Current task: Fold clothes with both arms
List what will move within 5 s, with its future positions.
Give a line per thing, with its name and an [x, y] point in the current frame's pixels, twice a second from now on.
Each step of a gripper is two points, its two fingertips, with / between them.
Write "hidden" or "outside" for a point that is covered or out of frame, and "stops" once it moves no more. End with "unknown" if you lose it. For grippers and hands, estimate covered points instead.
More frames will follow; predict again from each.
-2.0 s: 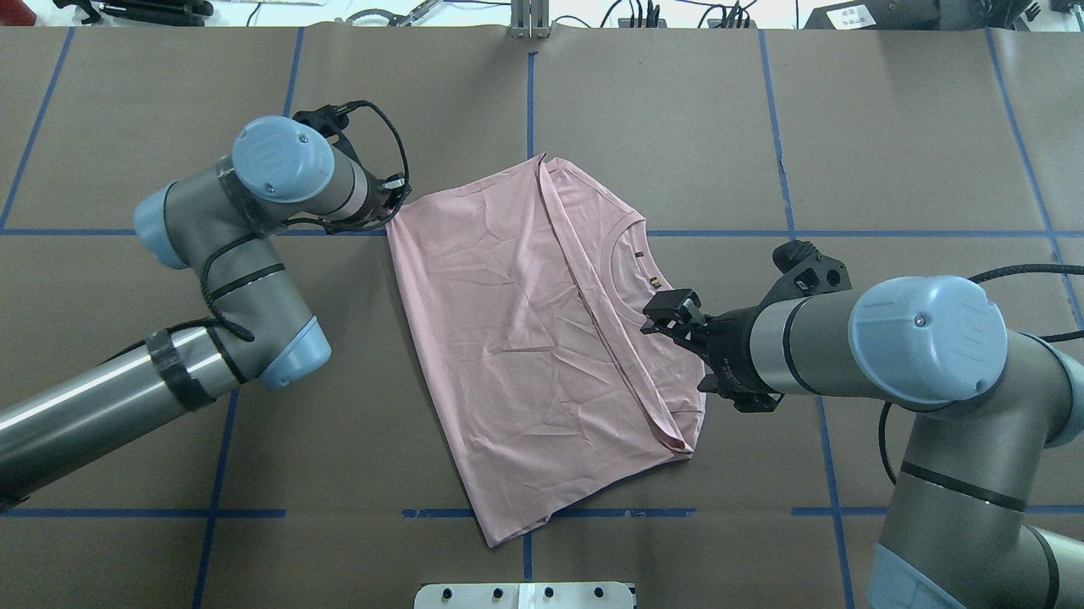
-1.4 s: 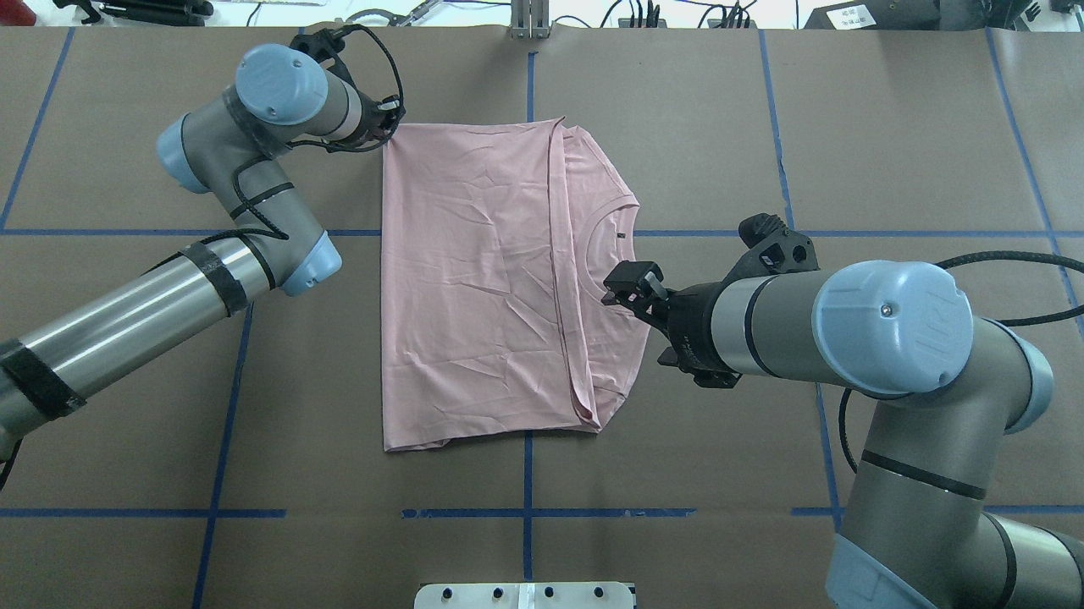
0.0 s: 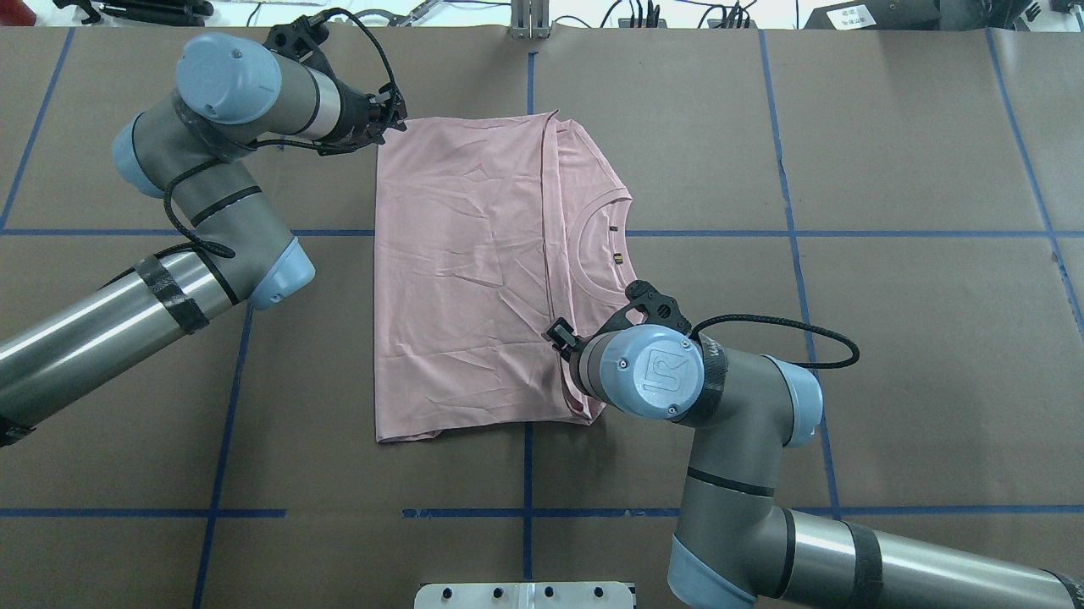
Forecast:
pink shirt: [500, 277] [500, 277] [500, 277] [500, 277] [500, 277] [500, 277] [500, 278] [507, 291] stops
robot's left gripper: [384, 138]/[404, 126] [388, 143]/[408, 131] [391, 146]/[411, 133] [378, 154]/[398, 141] [376, 154]/[396, 141] [377, 154]/[397, 141] [390, 171]/[410, 156] [397, 302]/[419, 285] [395, 424]/[419, 406] [390, 460]/[416, 441] [383, 467]/[409, 448]
robot's right gripper: [560, 344]/[600, 381] [566, 353]/[606, 391] [566, 372]/[606, 409] [569, 380]/[604, 412] [573, 386]/[600, 411] [580, 396]/[581, 397] [582, 394]/[583, 395] [591, 410]/[592, 411] stops

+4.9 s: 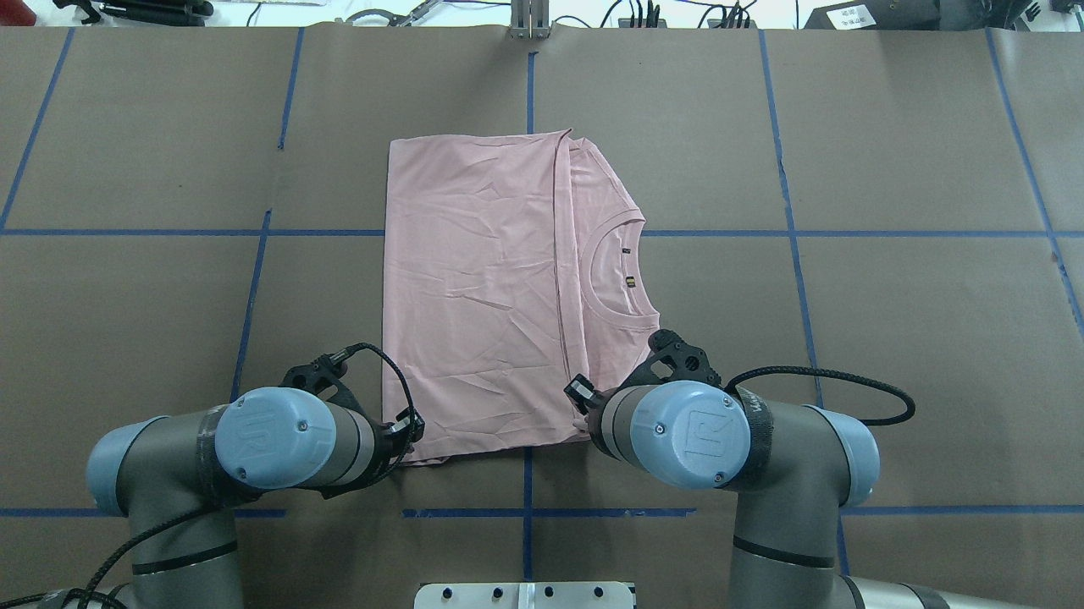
pink shirt: [512, 298] [512, 298] [513, 299] [522, 313] [540, 338] [544, 303] [537, 288] [532, 277] [527, 266] stops
robot's left gripper: [384, 467]/[410, 447] [382, 472]/[407, 453] [394, 465]/[396, 463] [403, 461]/[403, 461] [404, 465]/[405, 464] [392, 325]/[393, 325] [394, 229]/[395, 229] [411, 210]/[411, 209] [362, 161]/[375, 153] [305, 168]/[358, 145] [100, 145]/[166, 149]
robot's right gripper: [593, 416]/[594, 417] [596, 415]/[597, 416] [598, 417]/[599, 417] [600, 417]/[601, 418] [630, 448]/[631, 449] [634, 317]/[635, 318] [603, 214]/[604, 215] [604, 198]/[605, 198] [580, 127]/[601, 146] [655, 107]/[703, 143] [869, 97]/[930, 114]

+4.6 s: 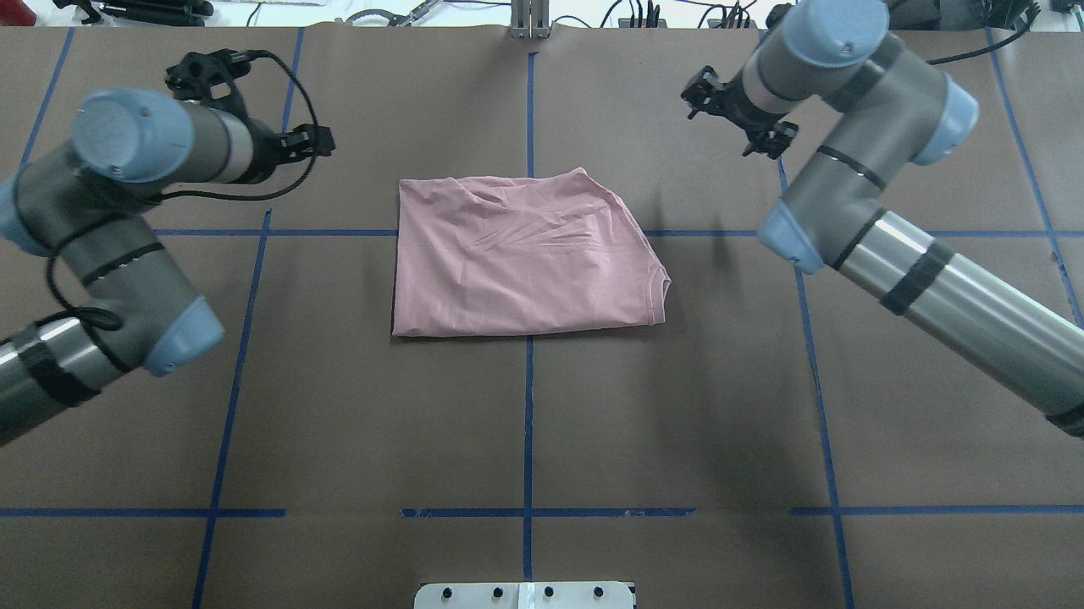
robot's left gripper: [265, 167]/[323, 150] [32, 127]/[98, 138] outside outside outside outside outside outside outside outside outside
robot's right gripper: [700, 114]/[750, 146] [926, 86]/[990, 96] [1073, 103]/outside outside outside outside outside outside outside outside outside

